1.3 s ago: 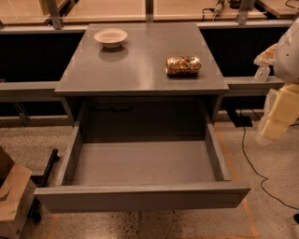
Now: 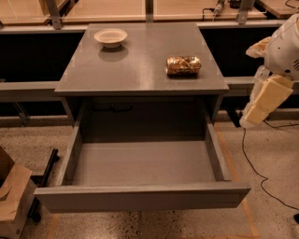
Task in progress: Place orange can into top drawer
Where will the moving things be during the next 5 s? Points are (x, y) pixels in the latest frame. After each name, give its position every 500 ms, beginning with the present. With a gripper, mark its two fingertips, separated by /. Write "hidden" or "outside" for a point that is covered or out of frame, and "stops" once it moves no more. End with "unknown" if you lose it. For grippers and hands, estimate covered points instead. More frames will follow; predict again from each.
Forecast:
orange can: (184, 66) (184, 66) (184, 66) (184, 66) (184, 66) (184, 66) (184, 66) (181, 66) (181, 64) (181, 68) (179, 74)
robot gripper: (243, 124)/(247, 52) (217, 98)/(227, 37) (206, 89)/(219, 33) (200, 86)/(216, 34) (189, 78)/(212, 32) (183, 78)/(205, 40) (179, 80)/(201, 47) (177, 77)/(193, 55) (178, 75)/(193, 56) (180, 80)/(193, 58) (179, 88)/(191, 62)

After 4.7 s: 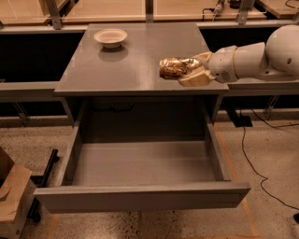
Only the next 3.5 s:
orange can: (180, 69) (178, 76) (174, 78) (170, 100) (167, 129) (165, 155) (163, 169) (164, 170)
robot gripper: (180, 82)/(192, 58) (178, 91)/(191, 64) (176, 92)/(188, 65) (173, 113)/(183, 87) (171, 141)/(178, 116) (169, 166)/(174, 144) (167, 180)/(173, 158) (163, 180)/(170, 145)

